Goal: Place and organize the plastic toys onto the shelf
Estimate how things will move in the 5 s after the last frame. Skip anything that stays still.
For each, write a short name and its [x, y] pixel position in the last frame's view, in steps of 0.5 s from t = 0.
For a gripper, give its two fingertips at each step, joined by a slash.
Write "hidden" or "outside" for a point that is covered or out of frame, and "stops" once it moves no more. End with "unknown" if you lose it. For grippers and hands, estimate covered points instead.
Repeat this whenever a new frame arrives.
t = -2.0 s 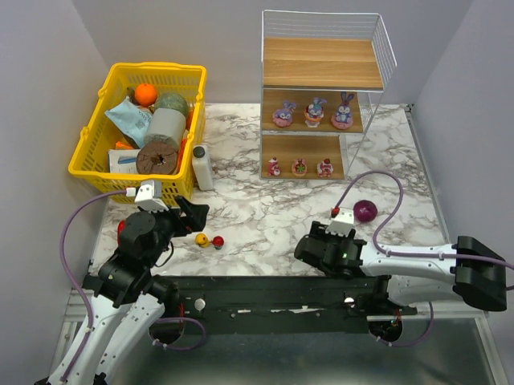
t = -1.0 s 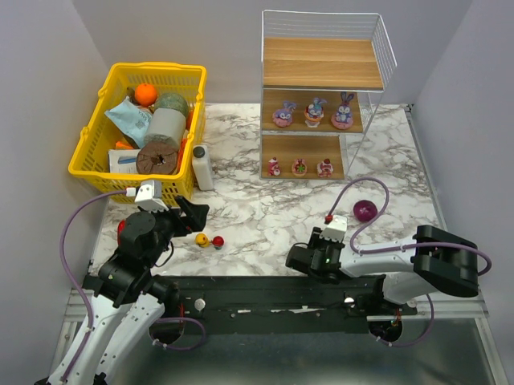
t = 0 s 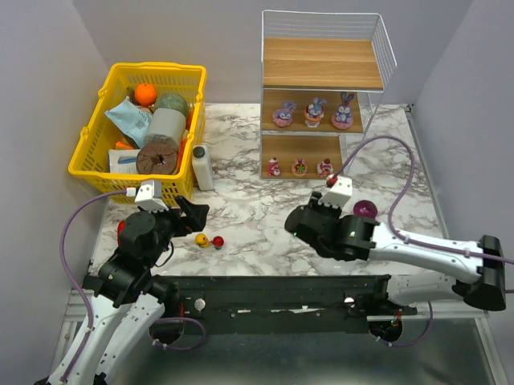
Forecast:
robot's right gripper: [308, 205]/[317, 207] [326, 111]/[336, 112] [315, 70]/[326, 70] [315, 73]/[326, 73] [315, 68]/[325, 68] [314, 66]/[324, 67] [311, 70]/[326, 70] [312, 75]/[336, 75] [321, 106]/[344, 103] [286, 179]/[304, 170] [232, 249]/[249, 230]

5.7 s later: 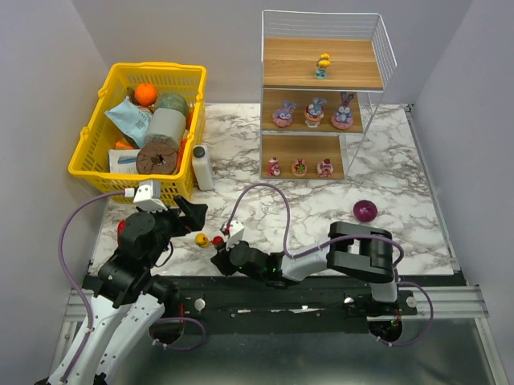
robot's right gripper: [211, 259]/[214, 257] [214, 250]/[216, 249] [219, 242]/[222, 241] [218, 249]/[230, 242] [206, 244]/[224, 236] [208, 241]/[224, 235] [209, 239]/[224, 234] [214, 235]/[224, 230] [219, 234]/[229, 230] [252, 199]/[264, 197] [323, 138]/[338, 141]

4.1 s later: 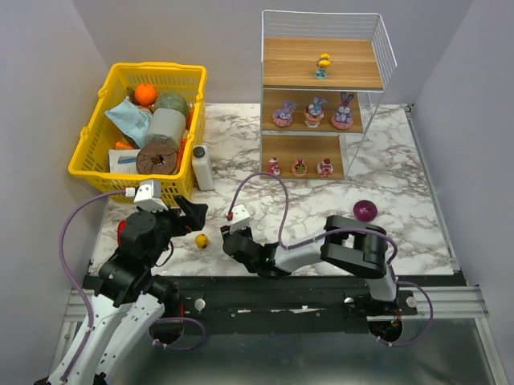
robot's right gripper: [224, 233]/[234, 229] [265, 185]/[278, 184] [336, 127]/[350, 130] [366, 80]/[382, 84] [353, 69]/[367, 72] [350, 68]/[363, 71] [348, 68]/[361, 71] [344, 67]/[361, 71] [343, 67]/[364, 73] [341, 63]/[369, 68] [296, 150]/[312, 133]

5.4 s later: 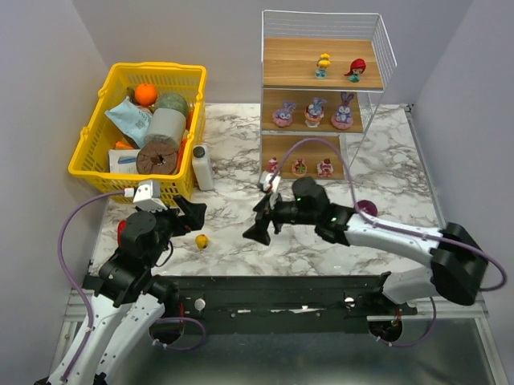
robot's right gripper: [243, 233]/[252, 211] [216, 245]/[225, 224] [199, 241]/[208, 219] [193, 252]/[201, 229] [181, 242]/[190, 223] [184, 245]/[193, 226] [186, 247]/[194, 233] [193, 233]/[201, 225] [223, 165]/[235, 161] [277, 92]/[293, 91] [285, 69]/[301, 68]

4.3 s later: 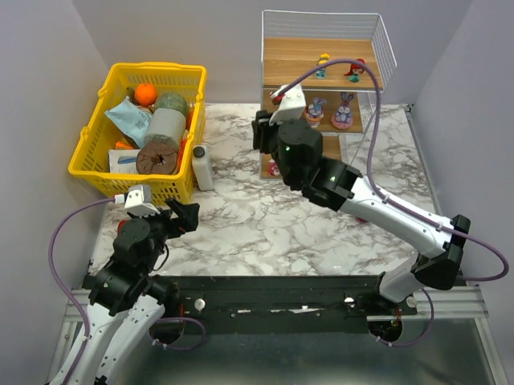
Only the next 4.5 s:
robot's right gripper: [254, 121]/[269, 119] [290, 73]/[306, 73] [281, 76]/[295, 75] [281, 74]/[296, 73] [277, 68]/[291, 66] [276, 66]/[291, 65] [273, 70]/[294, 67] [272, 69]/[297, 66] [282, 72]/[311, 68] [322, 154]/[352, 151]

